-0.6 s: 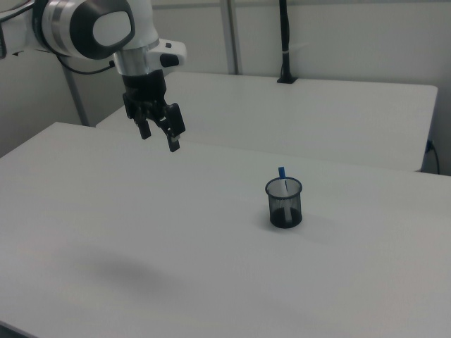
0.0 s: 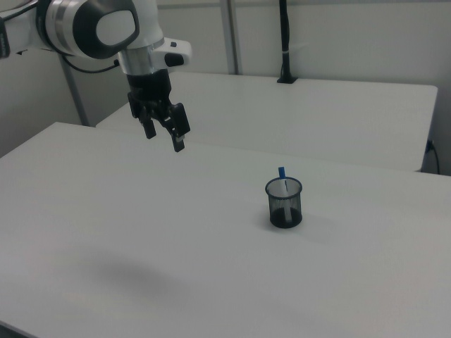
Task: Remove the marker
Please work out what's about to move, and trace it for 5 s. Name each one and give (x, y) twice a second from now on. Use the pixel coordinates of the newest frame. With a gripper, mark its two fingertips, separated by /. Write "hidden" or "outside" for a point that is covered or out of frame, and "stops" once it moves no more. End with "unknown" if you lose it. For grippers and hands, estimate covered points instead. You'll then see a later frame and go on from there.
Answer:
gripper: (180, 149)/(154, 138) (184, 152)/(158, 140) (200, 159)/(175, 146) (215, 149)/(191, 133) (263, 154)/(239, 138) (289, 173)/(264, 163) (298, 169)/(276, 163) (289, 167)/(268, 164) (290, 167)/(272, 166) (290, 170)/(277, 170) (288, 170)/(282, 170)

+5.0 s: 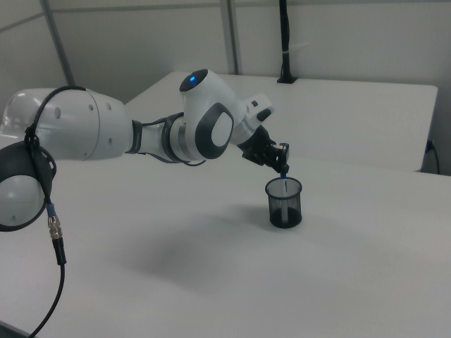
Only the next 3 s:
blue and white marker: (284, 194) (291, 168) (298, 141) (238, 171) (174, 204) (140, 228) (136, 242)
black mesh pen holder: (285, 203) (289, 205) (293, 206) stops
gripper: (287, 170)/(282, 170) (298, 155)/(292, 155) (303, 115)/(297, 115) (266, 125)/(261, 123) (186, 175)/(181, 173) (157, 215)/(152, 213) (153, 231)/(147, 229)

